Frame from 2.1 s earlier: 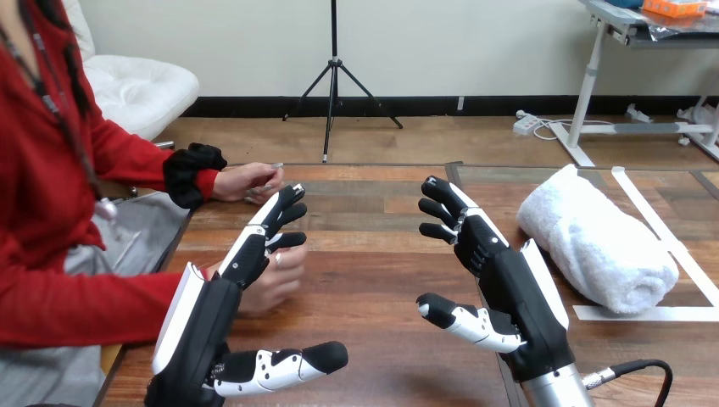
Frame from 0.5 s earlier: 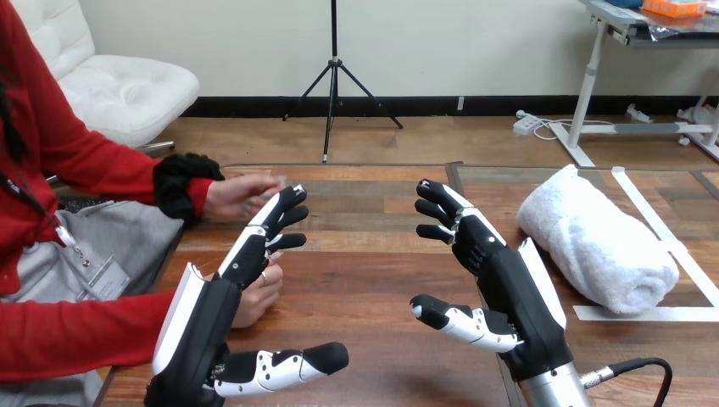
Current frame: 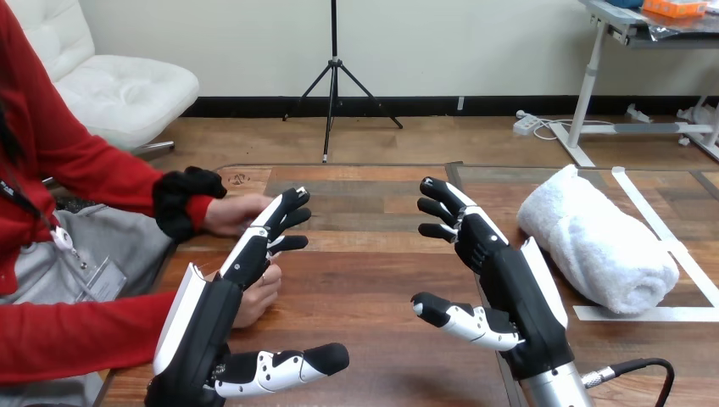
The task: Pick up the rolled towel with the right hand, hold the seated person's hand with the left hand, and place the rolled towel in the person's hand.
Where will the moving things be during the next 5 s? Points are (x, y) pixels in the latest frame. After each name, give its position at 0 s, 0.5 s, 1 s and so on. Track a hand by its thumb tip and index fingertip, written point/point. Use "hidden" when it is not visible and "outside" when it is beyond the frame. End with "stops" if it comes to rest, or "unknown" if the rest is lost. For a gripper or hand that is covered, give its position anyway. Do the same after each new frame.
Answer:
right robot hand: (413, 301)/(424, 180) (415, 298)/(427, 175) (417, 292)/(433, 171) (422, 275)/(442, 161) (437, 244)/(465, 146) (462, 209)/(502, 121) (479, 176)/(531, 92) (495, 144)/(559, 62) (499, 125)/(565, 40) (502, 126)/(567, 49) (511, 157)/(576, 94)
human hand on the right: (279, 200)/(279, 211) (270, 201)/(272, 214) stops

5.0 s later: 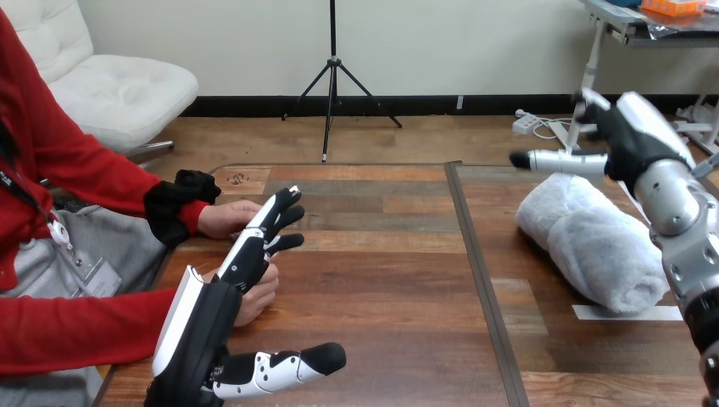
rolled white towel: (597, 239) (599, 240) (610, 241) (613, 241) (614, 241) (615, 242) (615, 242) (614, 244) (613, 245) (612, 246) (610, 253)
left robot hand: (344, 355)/(298, 188) (345, 361)/(299, 195) (345, 371)/(300, 203) (345, 372)/(301, 195) (342, 376)/(297, 196) (339, 381)/(294, 196) (338, 382)/(293, 194) (337, 380)/(293, 189) (338, 383)/(295, 186) (340, 387)/(297, 186) (333, 386)/(293, 185)
right robot hand: (511, 157)/(576, 94) (525, 195)/(588, 144) (541, 212)/(605, 172) (549, 214)/(614, 174) (548, 221)/(613, 184) (547, 229)/(612, 195) (544, 234)/(610, 201) (542, 239)/(609, 204) (542, 245)/(610, 206) (544, 254)/(612, 208) (550, 260)/(611, 210)

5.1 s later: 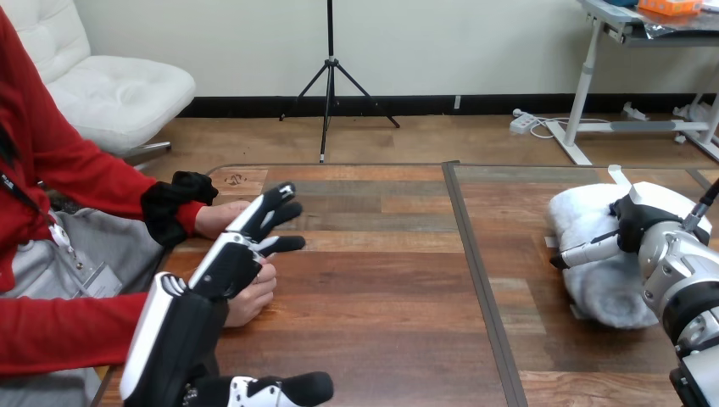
rolled white towel: (609, 254) (603, 260) (601, 264) (597, 264) (585, 262) (564, 261) (529, 254) (494, 242) (479, 226) (480, 209) (481, 211)
right robot hand: (552, 261)/(611, 210) (560, 266)/(605, 215) (564, 269)/(602, 219) (561, 267)/(595, 220) (550, 263)/(581, 220) (532, 256)/(563, 218) (504, 243)/(536, 210) (477, 225)/(514, 197) (466, 207)/(505, 182) (471, 189)/(512, 169) (472, 191)/(516, 170)
human hand on the left: (273, 255)/(275, 270) (274, 255)/(276, 270) (275, 254)/(276, 270) (275, 255)/(276, 270) (275, 257)/(275, 272) (276, 260)/(274, 274) (279, 263)/(275, 278) (275, 259)/(271, 275) (269, 252)/(266, 268) (254, 246)/(253, 262) (249, 246)/(249, 263)
human hand on the right: (258, 206)/(262, 218) (258, 206)/(262, 218) (258, 206)/(262, 218) (256, 207)/(260, 219) (231, 228)/(243, 232) (176, 275)/(211, 259) (168, 275)/(203, 261) (154, 273)/(189, 265) (163, 260)/(191, 256) (194, 239)/(212, 236) (189, 243)/(210, 239)

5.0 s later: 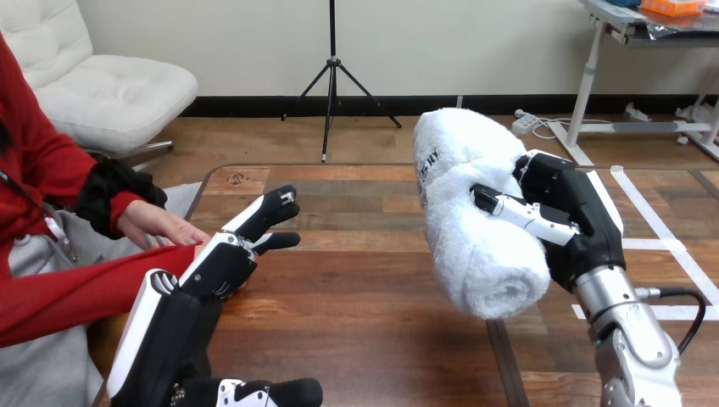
rolled white towel: (481, 211) (484, 213) (488, 207) (490, 201) (488, 203) (484, 209) (479, 216) (475, 226) (472, 242) stops
left robot hand: (321, 391)/(294, 190) (315, 390)/(287, 188) (317, 390)/(285, 188) (314, 384)/(277, 193) (297, 369)/(249, 196) (272, 353)/(215, 184) (246, 336)/(179, 168) (225, 323)/(153, 152) (210, 315)/(144, 137) (204, 325)/(161, 159) (199, 336)/(179, 183)
right robot hand: (472, 191)/(516, 170) (475, 190)/(520, 171) (480, 184)/(526, 166) (482, 180)/(530, 162) (476, 186)/(527, 166) (470, 195)/(522, 172) (464, 204)/(517, 180) (459, 216)/(511, 190) (455, 229)/(506, 205) stops
human hand on the left: (249, 246)/(249, 263) (245, 245)/(246, 262) (242, 244)/(245, 262) (240, 238)/(243, 254) (235, 225)/(239, 238) (245, 241)/(246, 254) (258, 264)/(257, 279) (267, 275)/(263, 291) (267, 268)/(264, 286) stops
human hand on the right: (189, 243)/(210, 239) (191, 239)/(212, 235) (188, 238)/(209, 233) (186, 235)/(205, 231) (184, 228)/(200, 228) (215, 212)/(226, 218) (252, 194)/(260, 206) (277, 186)/(281, 201) (280, 193)/(281, 207) stops

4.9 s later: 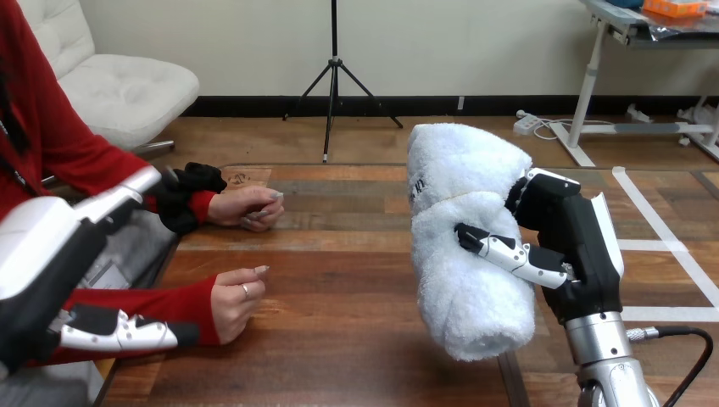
rolled white towel: (472, 239) (473, 230) (474, 216) (476, 200) (475, 190) (478, 187) (483, 186) (484, 185) (485, 184) (488, 185) (488, 191)
left robot hand: (199, 333)/(175, 177) (201, 348)/(196, 209) (203, 356)/(210, 232) (206, 356)/(215, 238) (208, 360)/(216, 240) (203, 366)/(207, 243) (195, 370)/(195, 251) (188, 376)/(191, 263) (181, 382)/(188, 275) stops
right robot hand: (456, 229)/(507, 202) (456, 222)/(509, 194) (457, 212)/(512, 183) (457, 199)/(516, 168) (456, 192)/(517, 159) (457, 190)/(522, 156) (461, 191)/(529, 156) (463, 192)/(531, 156) (464, 192)/(532, 156) (467, 193)/(536, 157) (466, 200)/(535, 162)

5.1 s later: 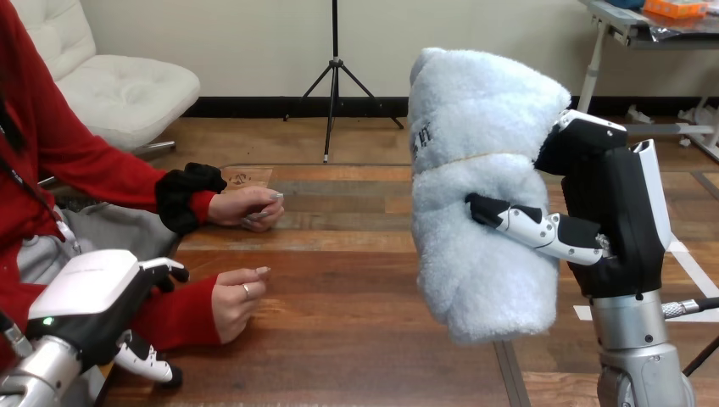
rolled white towel: (488, 192) (485, 194) (486, 201) (491, 201) (493, 199) (493, 199) (495, 197) (495, 197) (494, 197) (481, 205) (471, 212)
left robot hand: (181, 378)/(187, 275) (182, 374)/(188, 276) (185, 367)/(191, 267) (189, 358)/(195, 255) (193, 351)/(197, 254) (196, 344)/(200, 264) (196, 338)/(195, 275) (195, 338)/(192, 278) (194, 341)/(190, 279) stops
right robot hand: (466, 201)/(535, 163) (464, 204)/(532, 164) (467, 211)/(535, 170) (472, 212)/(543, 171) (476, 209)/(547, 168) (476, 209)/(547, 168) (480, 207)/(551, 168) (480, 206)/(551, 168) (480, 205)/(550, 169) (465, 211)/(534, 174) (454, 217)/(521, 178)
human hand on the left: (270, 269)/(265, 287) (270, 273)/(264, 289) (270, 273)/(264, 290) (271, 277)/(264, 293) (275, 273)/(269, 290) (283, 277)/(274, 293) (291, 284)/(280, 299) stops

